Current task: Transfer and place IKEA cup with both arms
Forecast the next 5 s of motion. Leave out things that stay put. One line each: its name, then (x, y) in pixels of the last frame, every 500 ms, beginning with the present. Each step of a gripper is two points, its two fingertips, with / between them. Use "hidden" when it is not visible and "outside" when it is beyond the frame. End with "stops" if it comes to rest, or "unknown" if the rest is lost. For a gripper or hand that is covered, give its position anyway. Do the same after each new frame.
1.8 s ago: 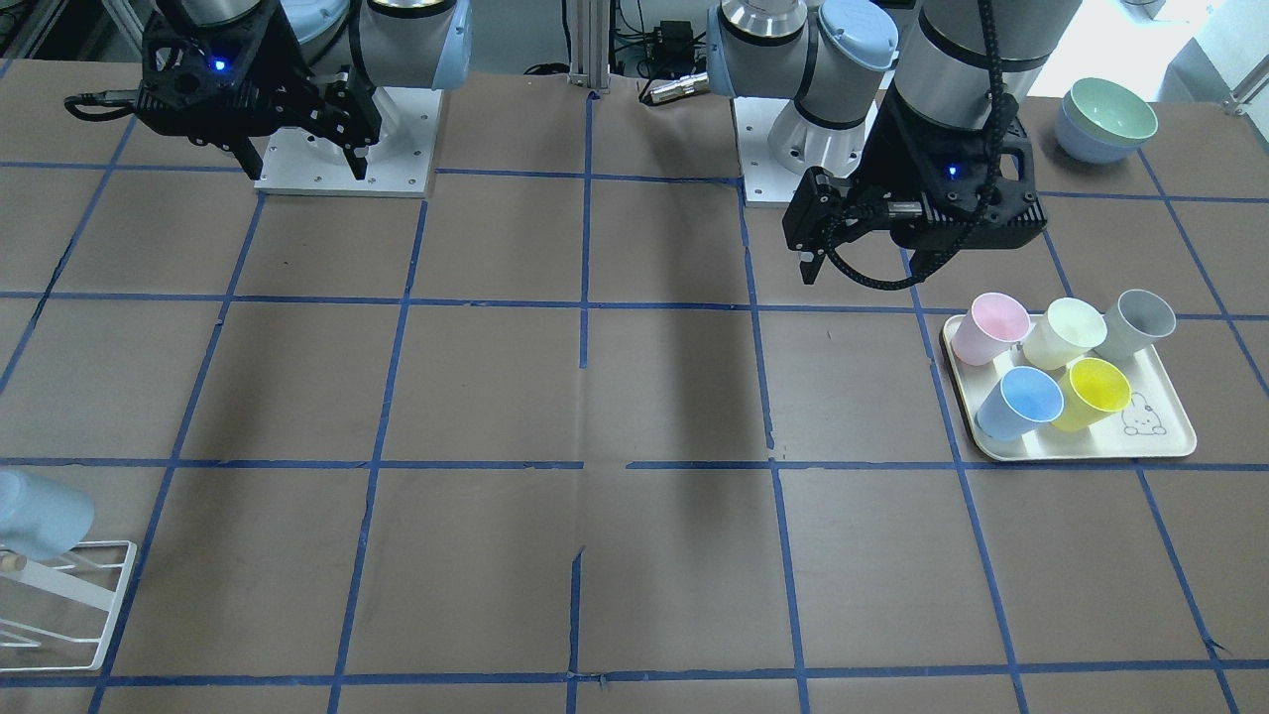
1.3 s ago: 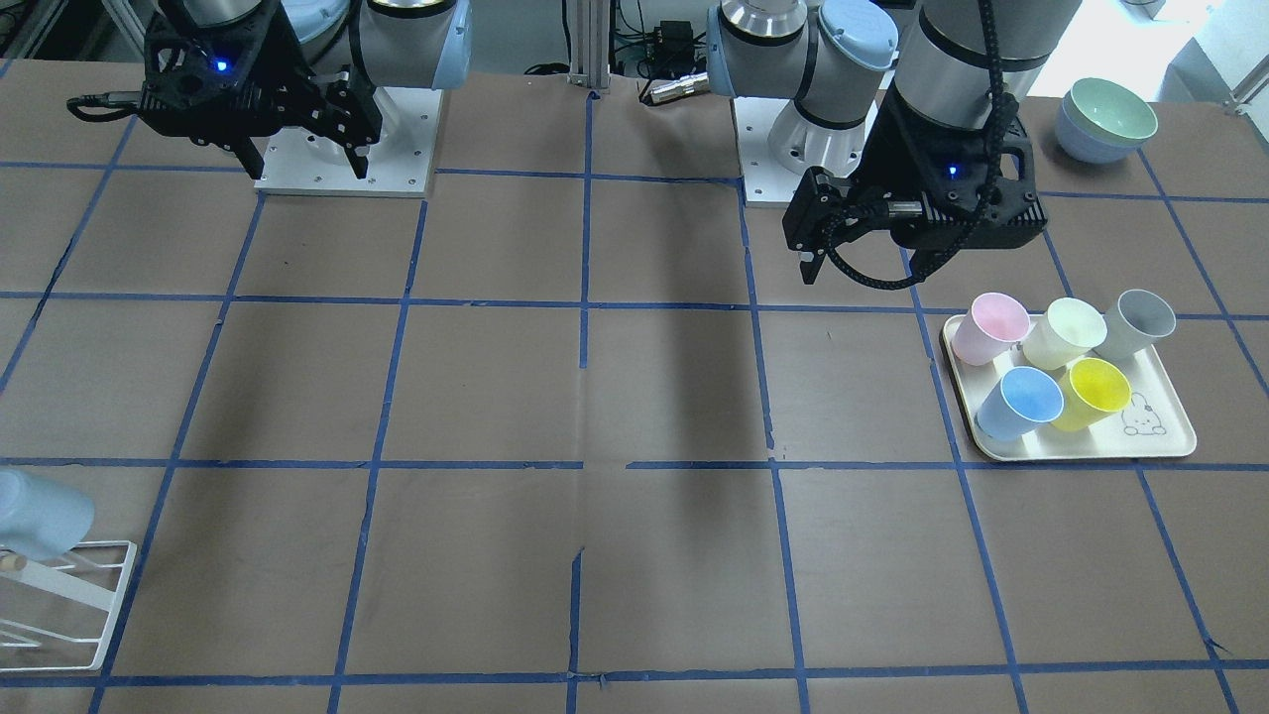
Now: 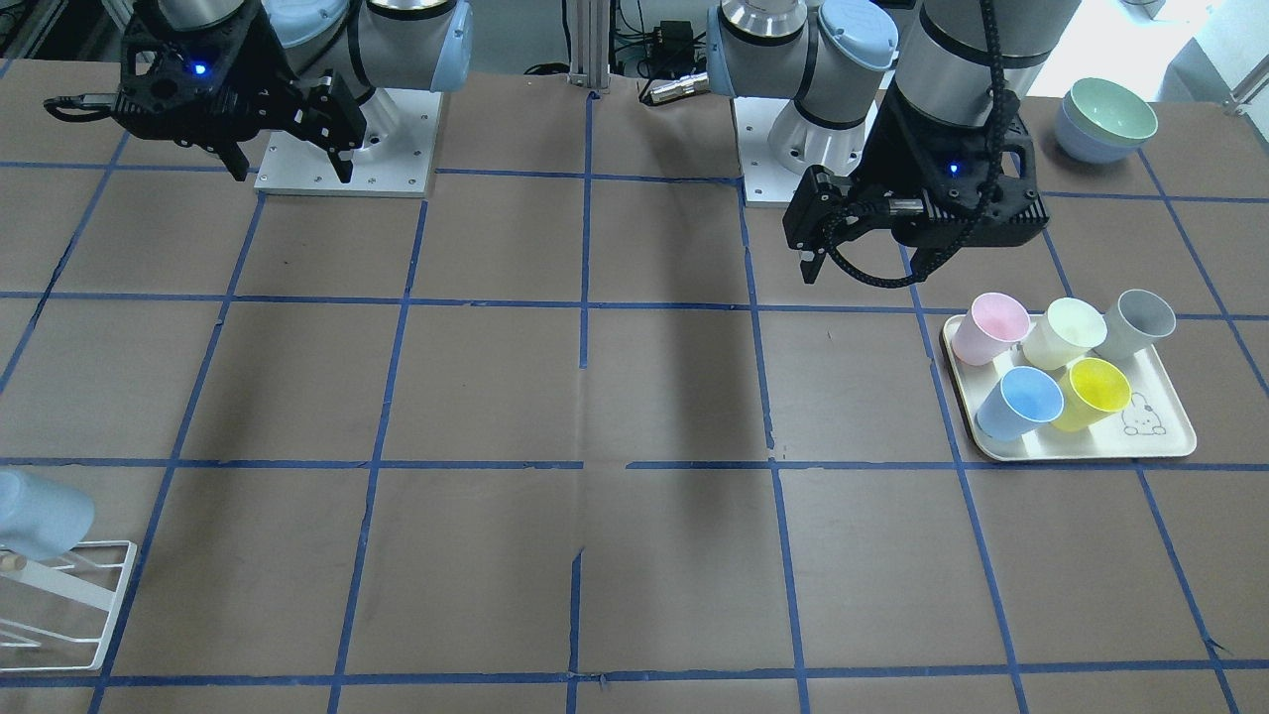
robot's right gripper: (344, 178)/(249, 175) (294, 190)/(200, 182) (228, 214)/(130, 210) (140, 285)/(38, 289) (94, 366)/outside (71, 417)/outside (60, 453)/outside (66, 470)/outside (61, 479)/outside (67, 482)/outside (65, 485)/outside

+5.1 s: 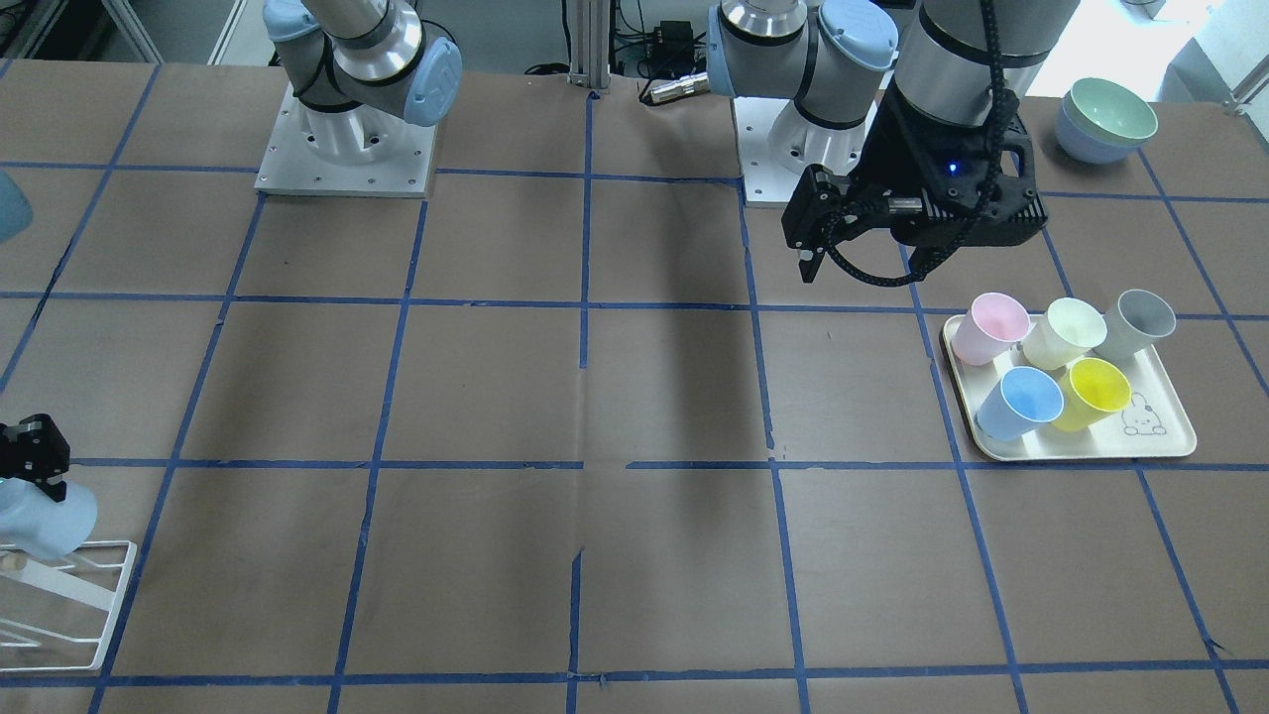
light blue plastic cup: (42, 516) (27, 514) (16, 504) (12, 477) (7, 449) (154, 420) (315, 385) (389, 325) (463, 264) (534, 208) (579, 187)
robot's left gripper: (910, 274)/(811, 275) (909, 274)/(810, 275) (911, 275)/(811, 276) (915, 279)/(819, 274) (891, 283)/(805, 268) (847, 288)/(777, 262) (809, 292)/(760, 256) (756, 271)/(734, 210) (730, 231)/(726, 144) (700, 210)/(695, 114) (660, 205)/(649, 108)
robot's right gripper: (60, 487)/outside (49, 487)/outside (18, 487)/outside outside outside (160, 388)/(81, 412) (351, 366)/(281, 383) (504, 277)/(446, 303) (517, 202)/(488, 244) (509, 188)/(508, 230) (540, 173)/(544, 213)

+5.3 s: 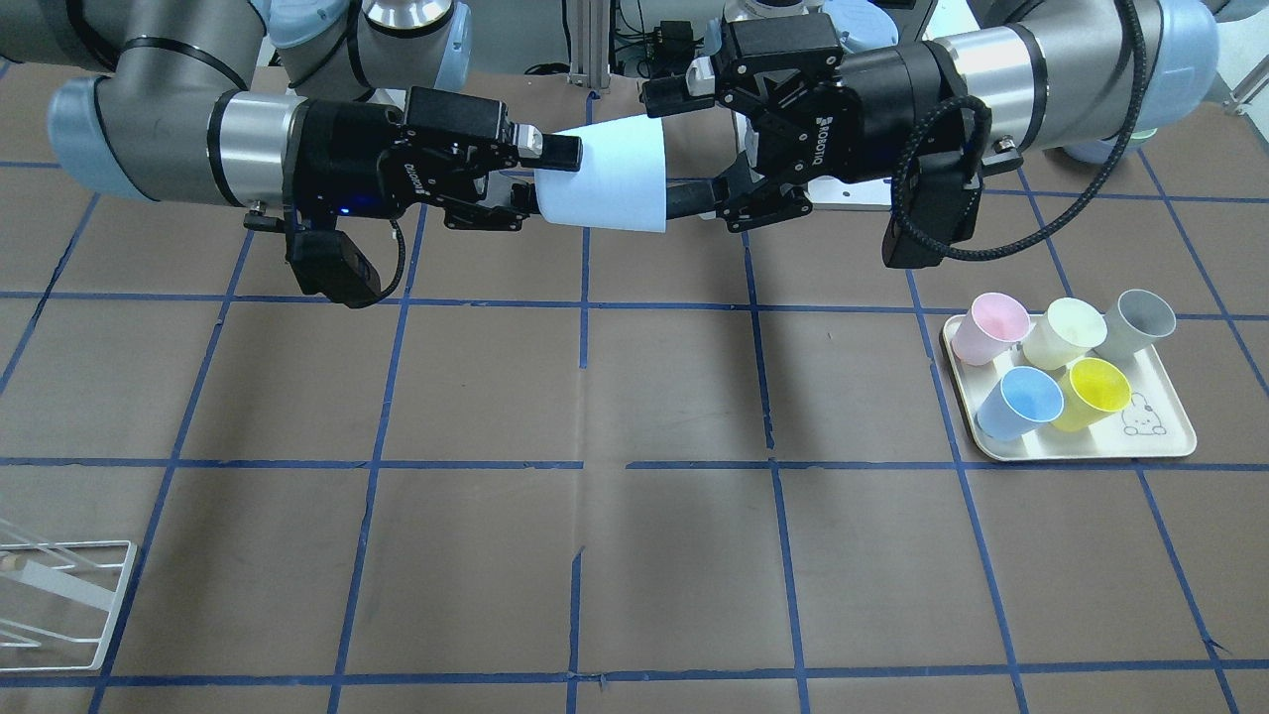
light blue plastic cup: (605, 175) (618, 174) (630, 173) (626, 176) (627, 176) (630, 175) (702, 205) (862, 276) (1021, 346) (1107, 376) (1154, 383)
robot's left gripper: (654, 201)/(642, 105) (640, 181)/(628, 109) (632, 164)/(623, 114) (638, 162)/(630, 120) (634, 147)/(632, 135) (636, 142)/(635, 139) (649, 166)/(649, 163) (779, 280)/(777, 279) (987, 343)/(985, 343) (1141, 374)/(1139, 373) (1198, 373)/(1196, 373)
robot's right gripper: (577, 163)/(577, 203) (601, 160)/(600, 200) (605, 159)/(603, 198) (600, 164)/(598, 201) (599, 161)/(597, 199) (593, 161)/(593, 202) (510, 193)/(526, 235) (432, 252)/(442, 278) (415, 248)/(376, 256) (392, 226)/(315, 219) (334, 209)/(240, 199)

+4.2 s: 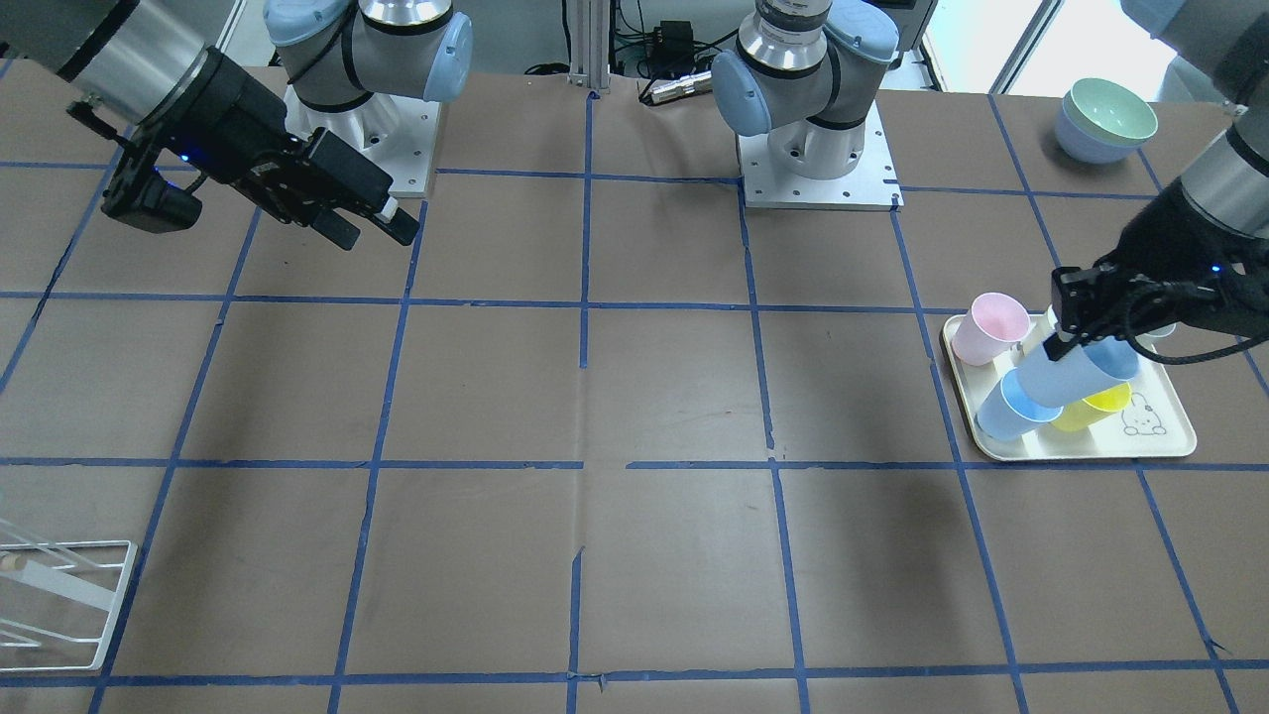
light blue plastic cup: (1077, 371) (1123, 378) (1170, 385) (1184, 391) (1163, 396) stops
robot's left gripper: (1049, 353)/(1047, 352) (1176, 379)/(1174, 379) (1192, 371)/(1190, 371) (1165, 380)/(1163, 380) (1183, 385)/(1155, 380) (1229, 355)/(1161, 342) (1209, 278)/(1135, 269) (1090, 241)/(1007, 244) (933, 250)/(841, 250) (881, 253)/(790, 246) (879, 251)/(787, 243)
robot's right gripper: (411, 240)/(357, 243) (364, 221)/(279, 209) (333, 205)/(238, 197) (337, 201)/(242, 194) (353, 205)/(260, 201) stops

